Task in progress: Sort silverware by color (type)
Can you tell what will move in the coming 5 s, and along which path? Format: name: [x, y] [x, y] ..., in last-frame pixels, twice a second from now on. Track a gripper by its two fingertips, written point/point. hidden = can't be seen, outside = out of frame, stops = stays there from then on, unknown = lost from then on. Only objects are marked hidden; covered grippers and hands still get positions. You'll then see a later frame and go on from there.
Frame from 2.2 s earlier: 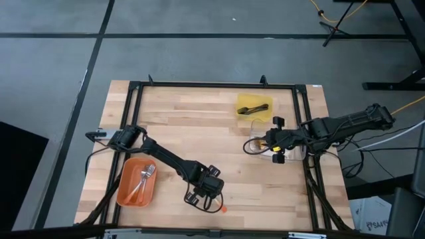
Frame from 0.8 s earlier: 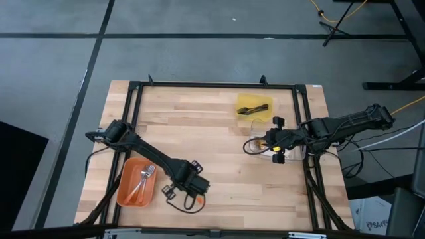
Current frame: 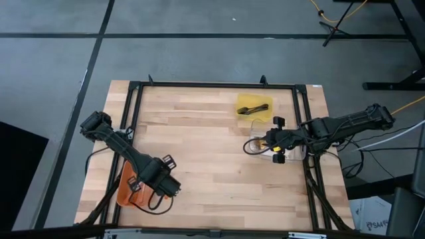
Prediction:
orange-handled fork: [157, 185] hidden [139, 183] [138, 182] [138, 182] [141, 183] stops
robot's left gripper: [154, 174]/[153, 174] [142, 180]/[142, 181] [134, 176]/[134, 176] [123, 175]/[123, 175] [124, 175]/[123, 176] [129, 179]/[129, 180] [134, 177]/[133, 178] [129, 169]/[128, 169] [124, 173]/[123, 173] [130, 174]/[128, 175] [132, 175]/[131, 175]

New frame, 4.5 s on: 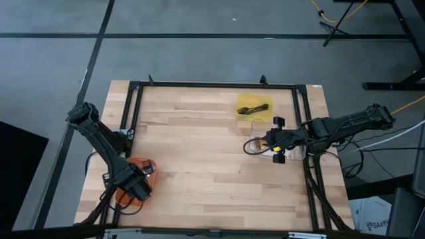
robot's left gripper: [130, 174]/[128, 175] [132, 175]/[131, 175] [137, 181]/[136, 182] [165, 177]/[165, 177] [193, 155]/[193, 155] [222, 134]/[222, 134] [228, 120]/[228, 120] [228, 118]/[228, 118] [203, 113]/[203, 113] [162, 102]/[162, 102] [153, 108]/[153, 108]
robot's right gripper: [263, 144]/[263, 139] [263, 144]/[263, 139] [263, 144]/[263, 139] [263, 144]/[263, 139] [262, 144]/[262, 139] [258, 143]/[258, 138] [249, 142]/[249, 137] [245, 139]/[245, 134] [258, 132]/[258, 127] [281, 127]/[281, 121] [289, 124]/[289, 118]

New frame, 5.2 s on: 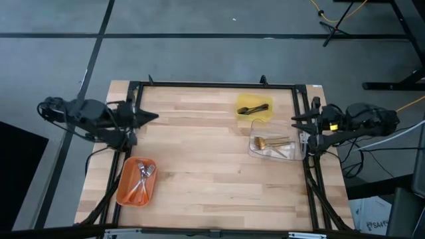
robot's left gripper: [158, 114]/[158, 114] [160, 121]/[160, 121] [166, 126]/[166, 126] [169, 126]/[169, 126] [169, 124]/[169, 124] [160, 119]/[160, 119] [163, 123]/[163, 123] [167, 130]/[167, 130] stops
robot's right gripper: [291, 125]/[290, 120] [290, 129]/[289, 124] [285, 133]/[284, 128] [279, 137]/[278, 132] [281, 138]/[280, 133] [281, 137]/[280, 132] [281, 137]/[280, 132] [272, 139]/[272, 134] [268, 141]/[268, 136] [268, 139]/[268, 134] [268, 133]/[269, 128]

